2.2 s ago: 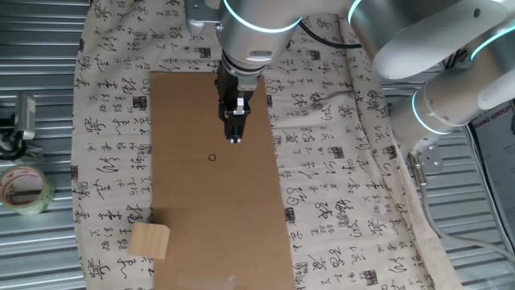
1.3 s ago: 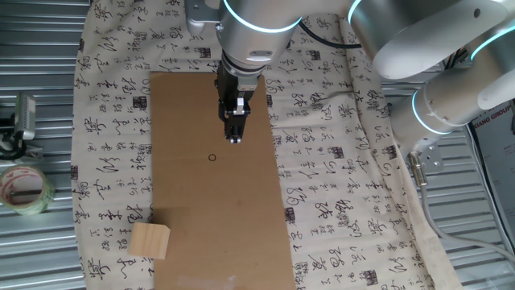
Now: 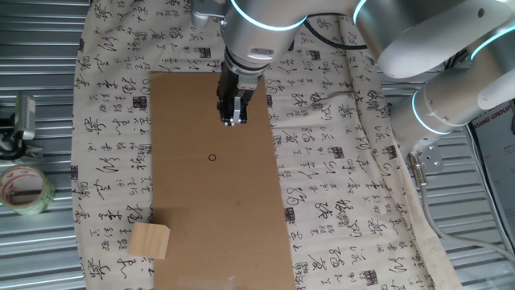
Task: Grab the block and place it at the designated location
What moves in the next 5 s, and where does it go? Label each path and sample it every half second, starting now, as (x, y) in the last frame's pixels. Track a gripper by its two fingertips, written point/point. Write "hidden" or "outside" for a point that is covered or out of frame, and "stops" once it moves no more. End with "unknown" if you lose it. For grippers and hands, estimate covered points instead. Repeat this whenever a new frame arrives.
gripper: (225, 121)/(224, 112) (225, 116)/(225, 116) (225, 116)/(225, 116) (225, 116)/(225, 116) (224, 117)/(224, 117) (220, 120)/(220, 120) (214, 128)/(214, 128) (208, 135)/(208, 135) (198, 141)/(198, 141) (190, 147)/(190, 147) (182, 154)/(182, 154)

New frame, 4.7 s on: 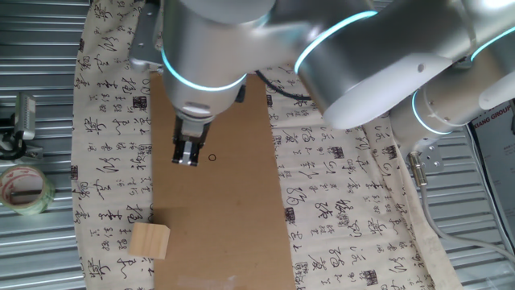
gripper: (186, 150)/(186, 150) (182, 156)/(182, 156) (180, 161)/(180, 161) stops

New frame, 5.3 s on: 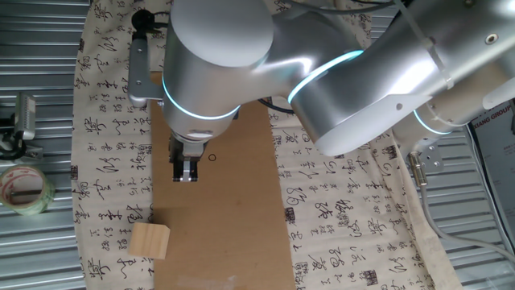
gripper: (180, 165)/(180, 165) (180, 165)/(180, 165) (181, 164)/(181, 164) (179, 165)/(179, 165) (179, 165)/(179, 165) (180, 164)/(180, 164) (174, 167)/(174, 167) (164, 174)/(164, 174) (156, 181)/(156, 181) (149, 188)/(149, 188) (144, 198)/(144, 198)

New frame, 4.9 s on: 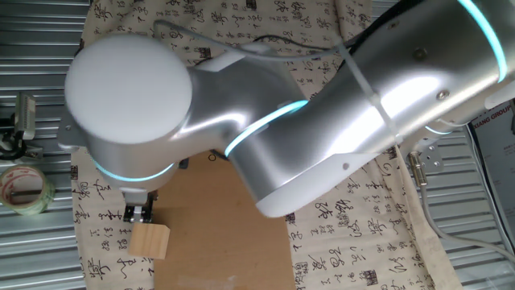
gripper: (145, 196)/(145, 196) (139, 205)/(139, 205) (135, 211)/(135, 211) (132, 215)/(132, 215) (132, 216)/(132, 215) (131, 220)/(134, 211) (130, 228)/(135, 203) (127, 240)/(138, 189) stops

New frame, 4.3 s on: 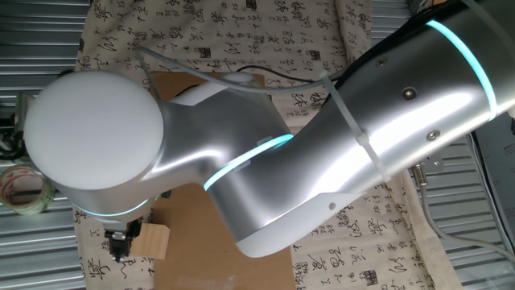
gripper: (126, 241)/(138, 188) (126, 241)/(138, 188) (127, 241)/(138, 188) (128, 241)/(136, 188) (129, 241)/(136, 188) (127, 241)/(136, 188) (127, 241)/(137, 188) (127, 243)/(138, 190) (131, 252)/(142, 198) (134, 256)/(145, 203) (136, 260)/(147, 207)

